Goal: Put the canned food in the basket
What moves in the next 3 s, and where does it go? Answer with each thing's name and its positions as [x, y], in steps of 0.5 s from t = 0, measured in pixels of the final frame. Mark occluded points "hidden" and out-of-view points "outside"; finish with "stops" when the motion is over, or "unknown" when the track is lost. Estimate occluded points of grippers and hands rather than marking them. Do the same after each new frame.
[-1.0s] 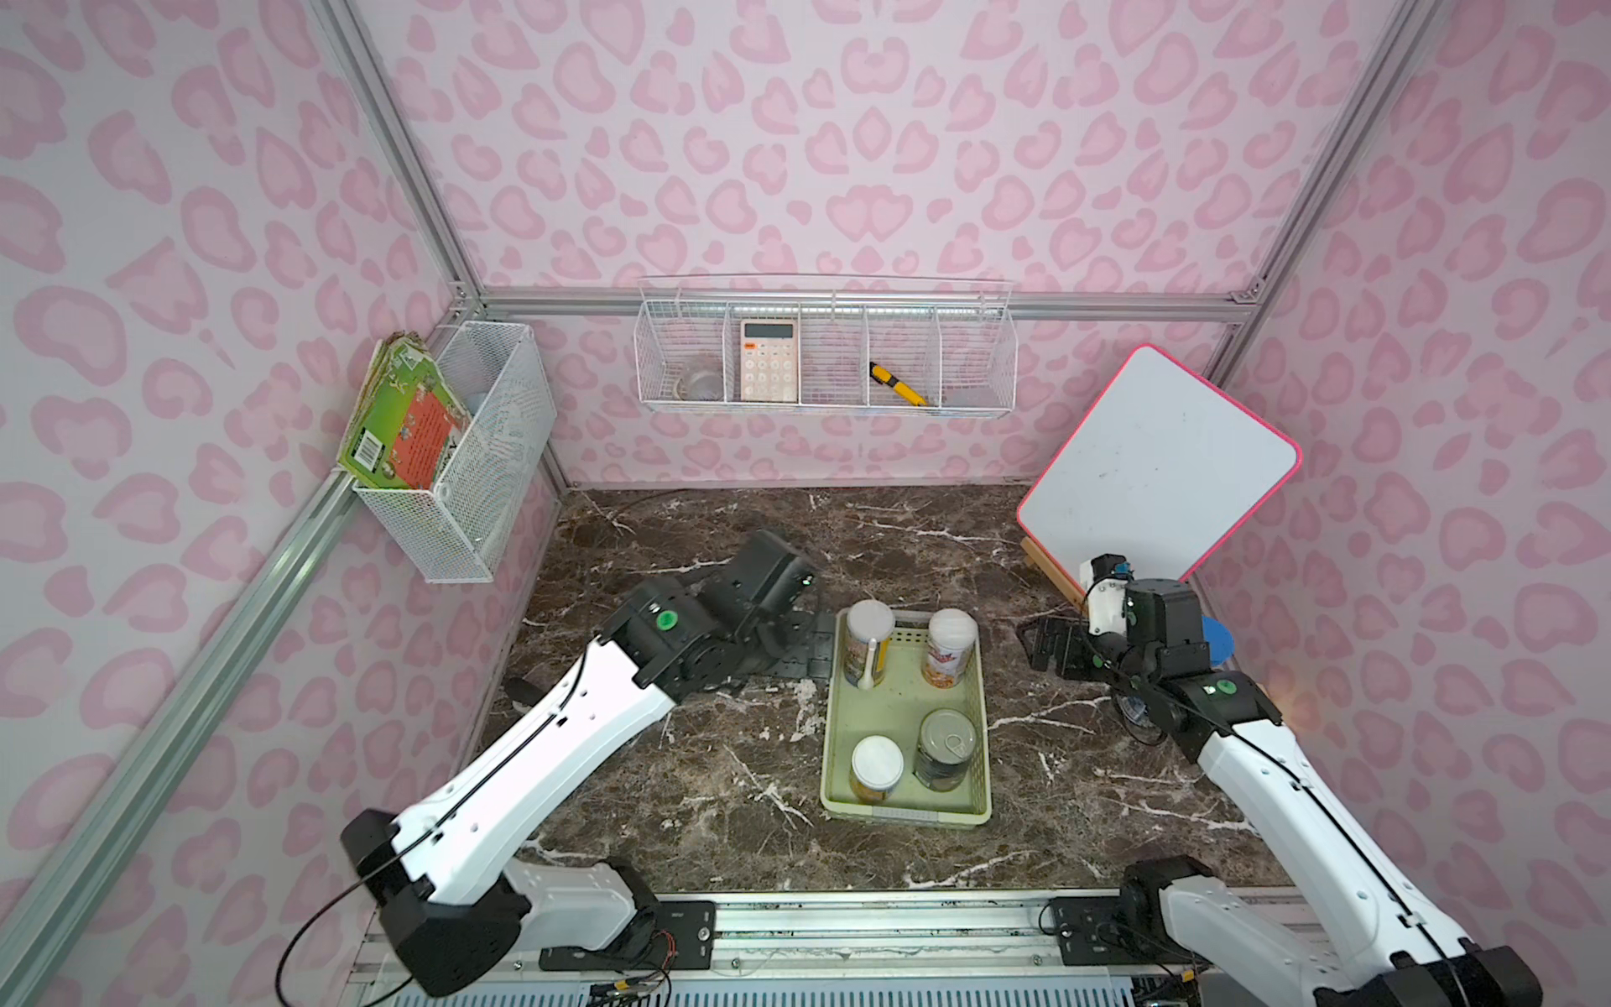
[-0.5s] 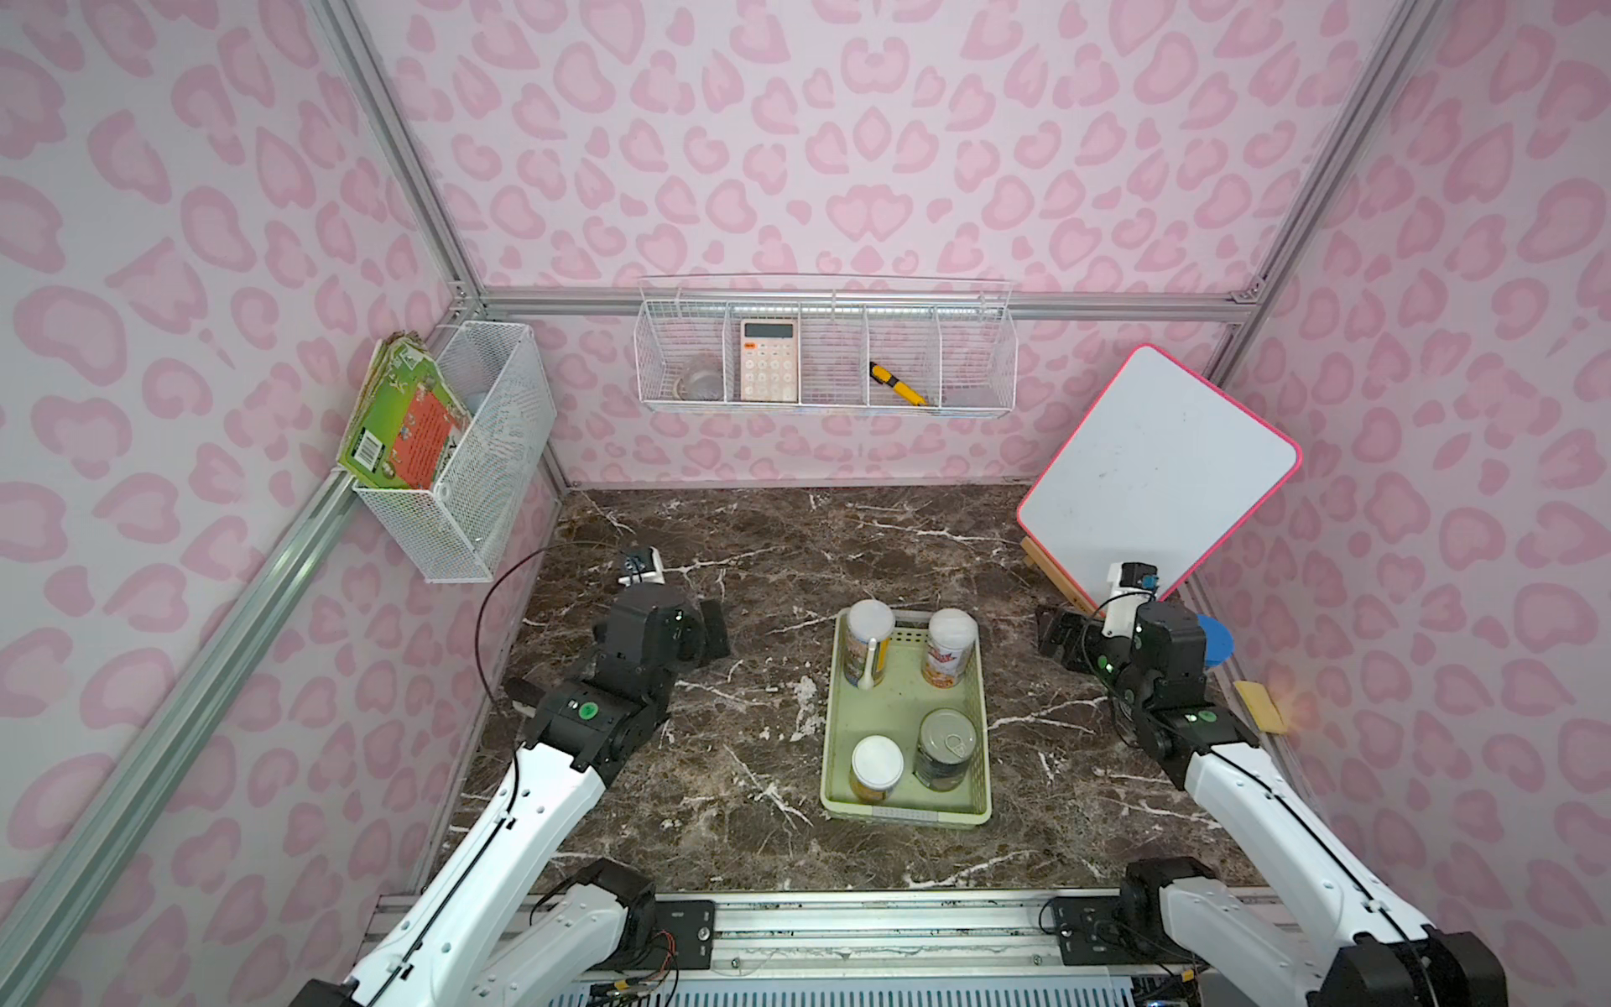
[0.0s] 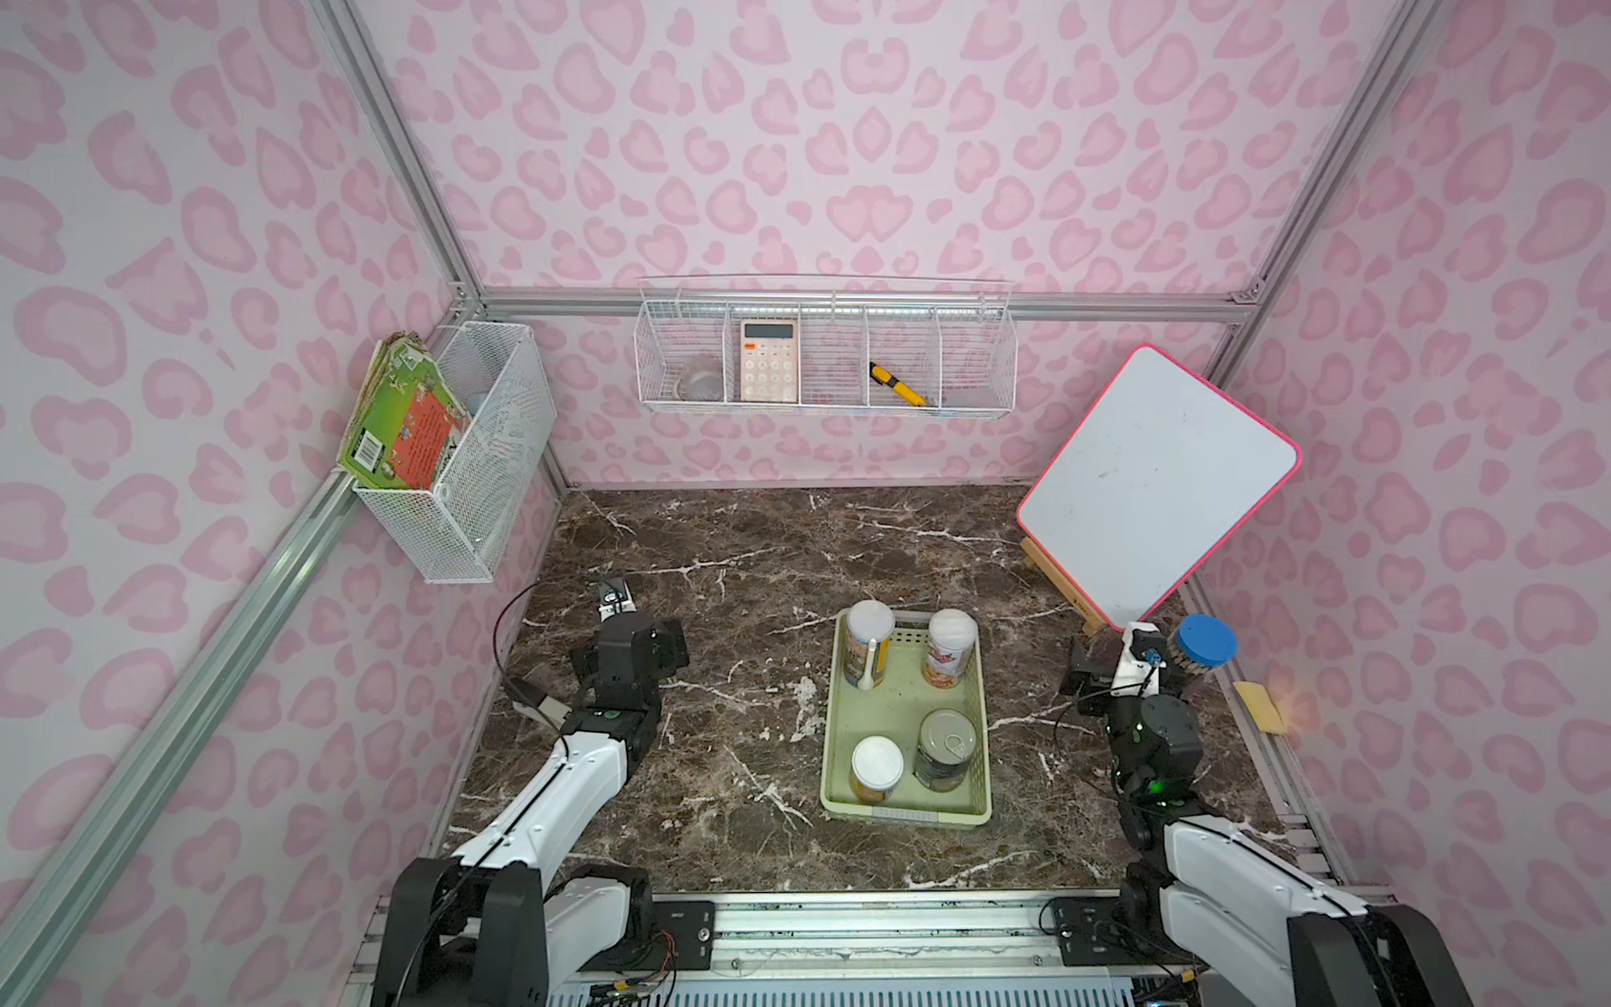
clear pencil tube with blue lid: [1171, 672] [1180, 668] [1190, 665] [1207, 665] [1225, 665] [1237, 665] [1240, 665]

